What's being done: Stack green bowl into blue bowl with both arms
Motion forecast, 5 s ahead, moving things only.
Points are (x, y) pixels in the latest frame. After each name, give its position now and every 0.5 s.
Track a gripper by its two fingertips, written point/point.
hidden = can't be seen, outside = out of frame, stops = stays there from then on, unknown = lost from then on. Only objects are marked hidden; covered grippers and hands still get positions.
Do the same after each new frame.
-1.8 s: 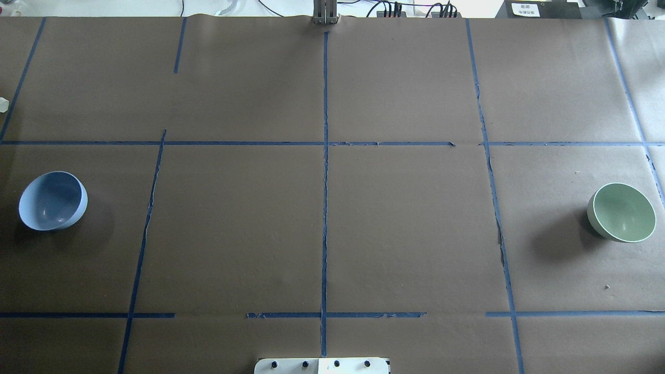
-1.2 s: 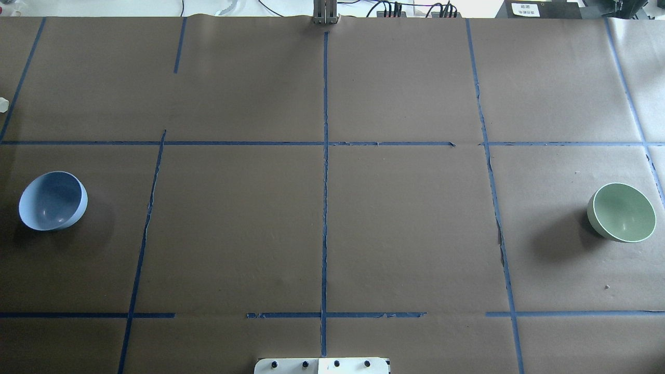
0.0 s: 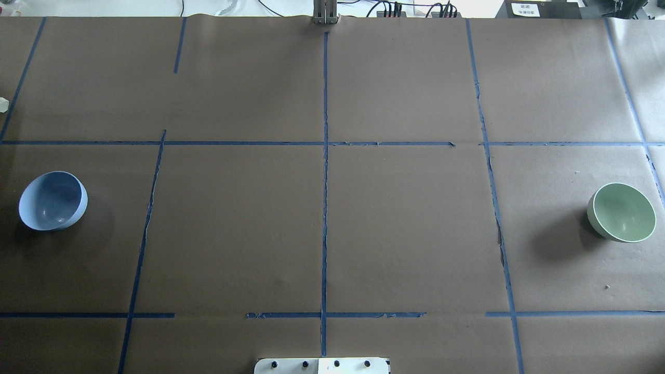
blue bowl: (53, 201) (61, 199) (69, 197) (130, 197) (242, 199) (322, 203) (324, 206) stops
robot's left gripper: outside (2, 207)/(38, 206) (25, 214)/(44, 213) (90, 188)/(92, 187) (252, 201)/(254, 200) (293, 213)/(295, 213) (295, 216)/(297, 216) (300, 219)/(302, 218) (296, 220)/(302, 219) (279, 208)/(311, 199) (258, 190)/(294, 178)
robot's right gripper: outside outside outside outside outside outside outside outside outside outside (651, 201)/outside

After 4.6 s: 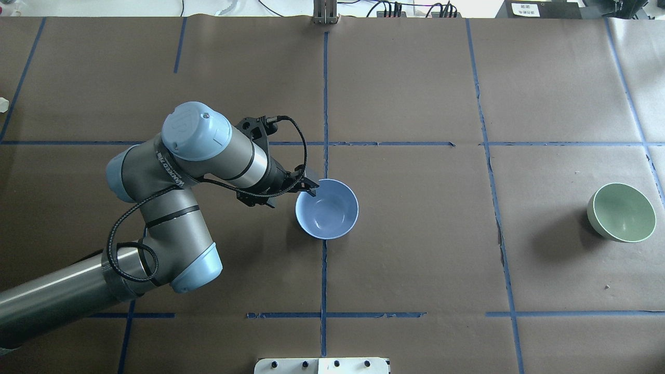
green bowl: (621, 213) (621, 213) (619, 213) (610, 214) (546, 183) (415, 169) (323, 196) (319, 199) (321, 198) (324, 202) (328, 206)
robot's left gripper: (275, 204)/(309, 194) (257, 190)/(293, 178) (256, 190)/(292, 178) (255, 191)/(291, 178) (254, 184)/(291, 171) (235, 150)/(273, 134) (227, 144)/(264, 126) (225, 146)/(263, 129) stops
robot's right gripper: outside (644, 202)/outside (610, 215)/(636, 212) (600, 214)/(609, 213) (550, 188)/(551, 188) (411, 179)/(413, 180) (338, 210)/(340, 211) (334, 211)/(336, 212) (337, 210)/(339, 211) (335, 208)/(345, 213) (345, 189)/(375, 206)

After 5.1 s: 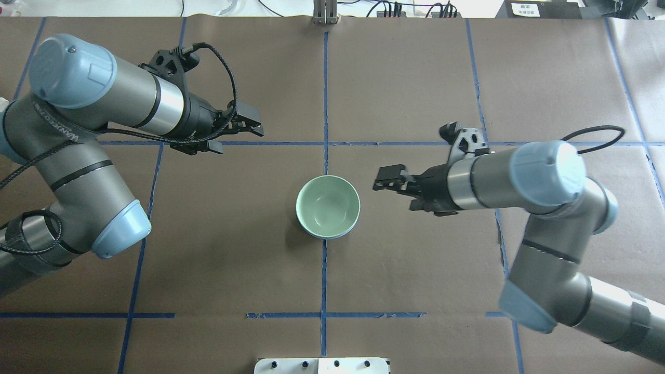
robot's left gripper: (222, 149)/(259, 133) (180, 155)/(218, 146) (76, 146)/(113, 150) outside outside outside outside outside outside outside outside
robot's right gripper: (367, 186)/(399, 204) (508, 156)/(539, 173) (613, 154)/(643, 160) outside outside outside outside outside outside stops

